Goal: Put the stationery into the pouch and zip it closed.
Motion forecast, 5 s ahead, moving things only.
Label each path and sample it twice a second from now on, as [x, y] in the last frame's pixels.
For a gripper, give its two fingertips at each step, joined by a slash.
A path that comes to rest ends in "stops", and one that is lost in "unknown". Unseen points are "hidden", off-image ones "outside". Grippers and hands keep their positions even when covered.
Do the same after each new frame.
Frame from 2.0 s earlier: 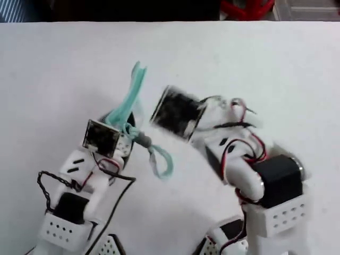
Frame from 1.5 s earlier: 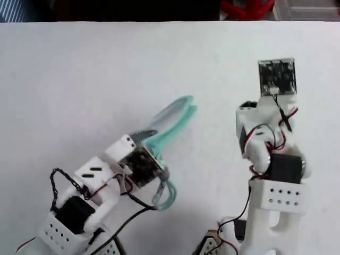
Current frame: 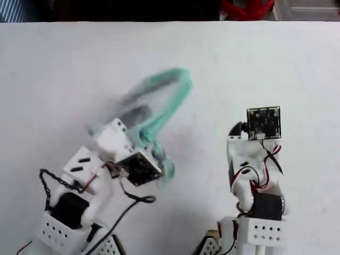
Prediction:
translucent pouch with teal zipper: [139, 120] [127, 114] [157, 113] [160, 109] [162, 112] [160, 127] [159, 128] [158, 124] [157, 121] stops
left gripper: [147, 108]/[151, 114] [135, 90]/[140, 96] [181, 101]/[185, 107] [189, 100]/[192, 106] [188, 101]/[198, 115] [183, 97]/[199, 116] [171, 105]/[183, 124] [156, 116]/[164, 135] [142, 128]/[145, 146] [131, 93]/[138, 105] [61, 109]/[65, 111]
right gripper: [240, 123]/[244, 123] [242, 120]/[245, 120] [261, 121]/[265, 122] [264, 121]/[268, 122] [273, 120]/[277, 121] [275, 120]/[279, 121] [275, 120]/[279, 121] [276, 120]/[280, 121] [276, 120]/[280, 121] [249, 117]/[253, 117] [245, 119]/[250, 118]

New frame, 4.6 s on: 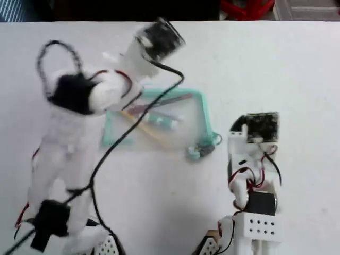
left gripper: [130, 84]/[137, 94] [44, 116]/[47, 115] [49, 133]/[53, 133] [76, 114]/[79, 114] [87, 139]/[90, 139] [92, 168]/[96, 168] [89, 168]/[92, 168] [86, 167]/[89, 168] stops
right gripper: [243, 116]/[246, 116] [246, 120]/[251, 119] [268, 180]/[273, 179] [240, 127]/[244, 127] [226, 146]/[229, 145] [217, 174]/[220, 174] stops

